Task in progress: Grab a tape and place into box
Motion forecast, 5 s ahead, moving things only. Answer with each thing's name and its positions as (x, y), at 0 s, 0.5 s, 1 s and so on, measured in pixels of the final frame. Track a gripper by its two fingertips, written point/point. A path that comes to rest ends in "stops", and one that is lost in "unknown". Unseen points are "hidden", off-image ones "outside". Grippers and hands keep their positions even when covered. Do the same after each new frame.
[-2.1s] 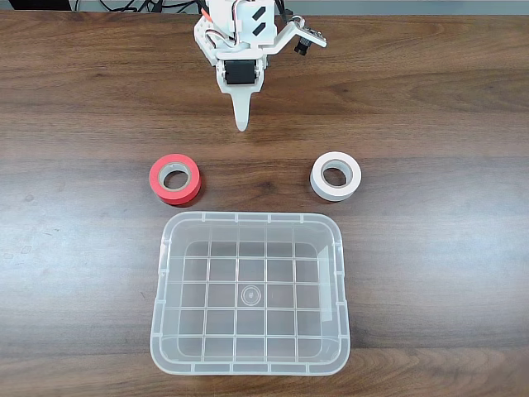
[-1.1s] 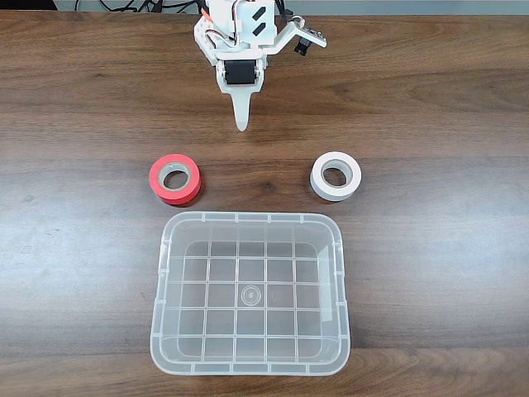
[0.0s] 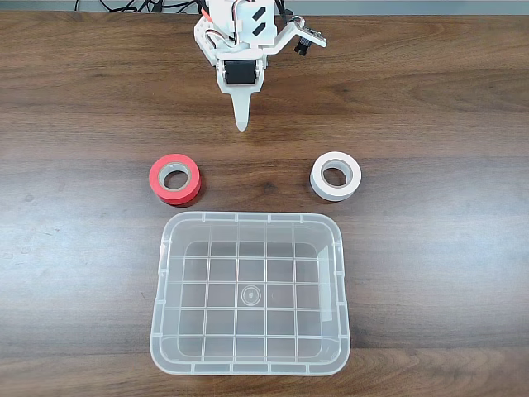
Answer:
red tape roll: (174, 179) (174, 179) (174, 179) (174, 179) (174, 179) (170, 177) (167, 168) (172, 146) (217, 228) (227, 281) (226, 276)
gripper: (242, 131)/(242, 131) (186, 124)/(186, 124) (152, 98)/(152, 98) (166, 123)/(164, 129) (171, 139)/(167, 158) (169, 157)/(165, 176) (170, 154)/(169, 159) (175, 130)/(175, 134) (211, 203)/(212, 207) (225, 255)/(226, 261) (224, 251)/(225, 256)

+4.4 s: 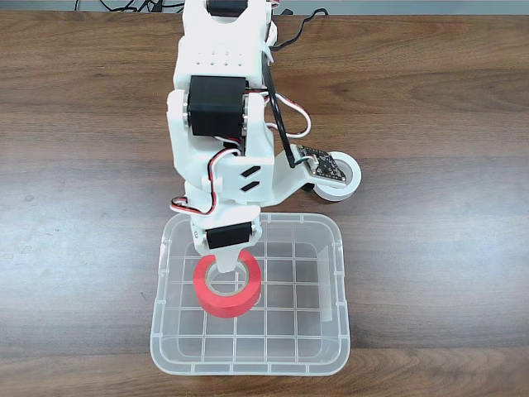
gripper: (222, 257)/(224, 262) (224, 249)/(225, 254) (224, 253)/(227, 265) (223, 241)/(226, 255) (205, 138)/(205, 138) (238, 72)/(238, 72) (240, 103)/(240, 103) (241, 119)/(241, 119) (240, 122)/(240, 122) stops

